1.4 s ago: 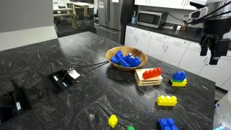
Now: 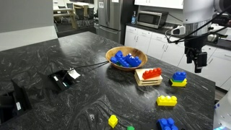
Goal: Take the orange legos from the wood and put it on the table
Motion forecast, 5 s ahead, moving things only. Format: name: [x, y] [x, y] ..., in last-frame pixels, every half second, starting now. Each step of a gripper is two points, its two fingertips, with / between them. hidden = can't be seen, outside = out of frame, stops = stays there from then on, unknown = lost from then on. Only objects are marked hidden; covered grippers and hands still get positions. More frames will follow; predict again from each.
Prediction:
orange lego brick: [152, 74] [152, 74] [152, 74] [152, 74] [152, 74] [152, 74] [152, 74] [152, 74] [152, 72] [150, 70] [139, 77]
robot gripper: [198, 72]/[189, 63] [190, 71]/[183, 61] [182, 69]/[177, 59] [176, 69]/[172, 59] [173, 70]/[170, 60] [166, 73]/[164, 63] [159, 75]/[156, 67] [156, 76]/[155, 70] [155, 73]/[154, 70] [153, 72]/[153, 69] [143, 79]/[142, 76]

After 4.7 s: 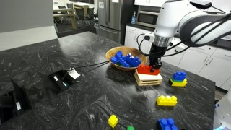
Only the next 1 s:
orange lego brick: [149, 70] [134, 82] [125, 91]
robot gripper: [152, 72]/[152, 69] [138, 84]/[137, 81] [130, 90]/[127, 84]

